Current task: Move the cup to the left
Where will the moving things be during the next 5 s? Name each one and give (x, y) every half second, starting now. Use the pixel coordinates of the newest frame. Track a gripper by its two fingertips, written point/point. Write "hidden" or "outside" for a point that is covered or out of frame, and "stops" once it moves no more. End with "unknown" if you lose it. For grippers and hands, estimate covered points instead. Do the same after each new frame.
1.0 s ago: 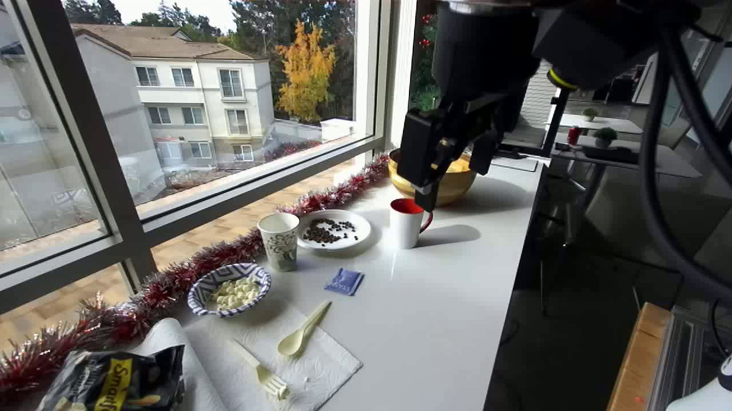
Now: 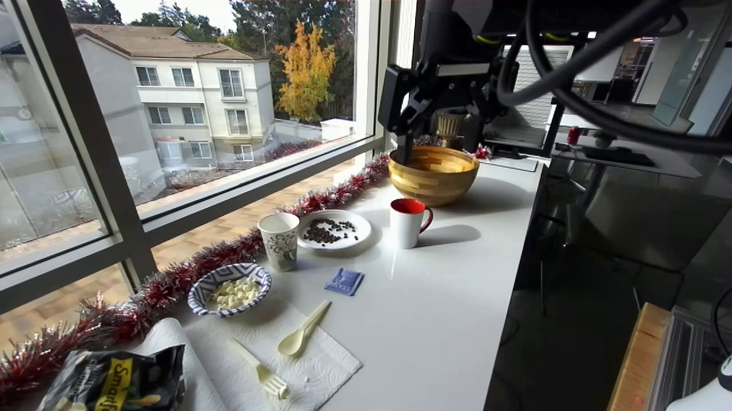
gripper: (466, 148)/(406, 158) (446, 130)/(392, 123) (415, 148)/(374, 134) (417, 169)/(391, 152) (414, 171)/(390, 155) (408, 176)/(387, 161) (410, 186)/(392, 174) (406, 196)/(390, 186) (400, 202)/(390, 196) (398, 204)/(394, 202) (396, 203)/(395, 202)

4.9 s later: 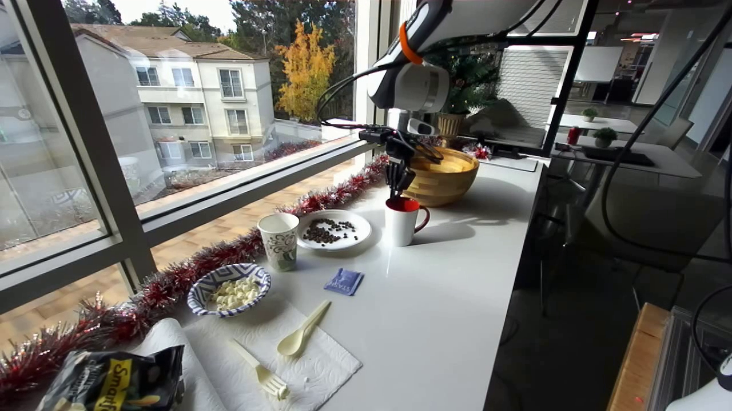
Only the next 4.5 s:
white mug with red interior: (403, 220) (403, 221) (389, 227) (366, 238) (356, 243) (351, 247) stops
gripper: (396, 203)/(395, 202) (396, 203)/(395, 202) (380, 208)/(378, 207) (355, 218)/(353, 217) (343, 222)/(341, 222) (341, 225)/(339, 224) (342, 231)/(340, 231) (343, 232)/(339, 230) (345, 224)/(328, 216) (363, 209)/(327, 199)

